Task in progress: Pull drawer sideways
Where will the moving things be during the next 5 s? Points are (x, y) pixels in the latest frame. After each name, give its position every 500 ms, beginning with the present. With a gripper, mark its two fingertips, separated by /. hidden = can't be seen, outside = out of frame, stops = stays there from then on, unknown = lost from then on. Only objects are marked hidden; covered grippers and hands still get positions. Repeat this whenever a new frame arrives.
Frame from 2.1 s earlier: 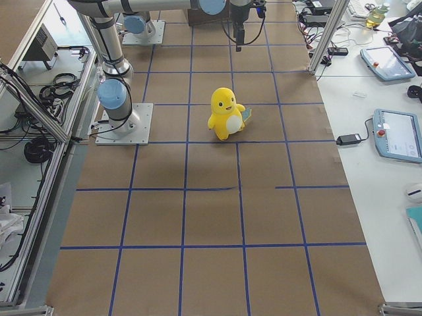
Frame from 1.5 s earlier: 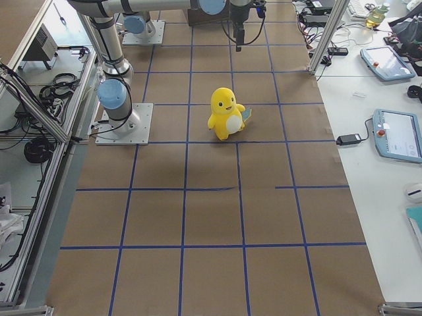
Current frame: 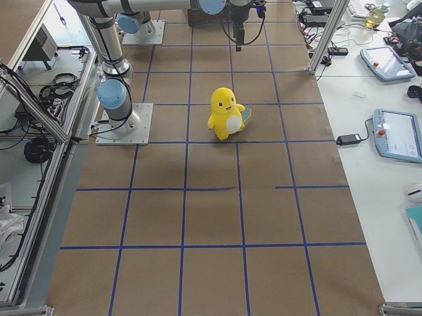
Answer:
robot's left gripper: outside/(224, 12) outside/(215, 9) outside/(216, 8) outside/(217, 5) outside/(219, 5) outside/(221, 5) stops

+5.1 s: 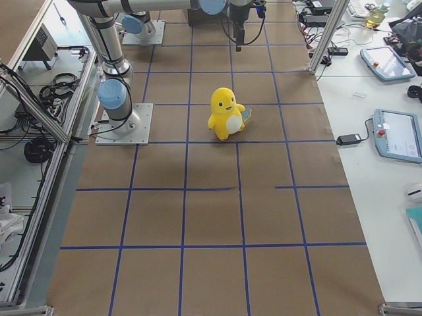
robot's left gripper: outside/(220, 1) outside/(220, 1) outside outside outside outside/(222, 1) outside/(222, 3) (224, 2)/(224, 5) (225, 4)/(225, 8) stops

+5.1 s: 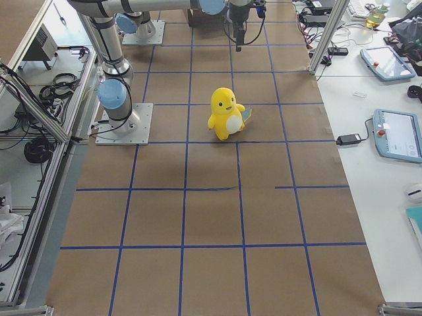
robot's left gripper: (226, 5)/(226, 9) (226, 6)/(226, 9) (226, 6)/(226, 10) (226, 5)/(225, 11) outside/(226, 13) outside/(233, 10) outside outside outside outside outside

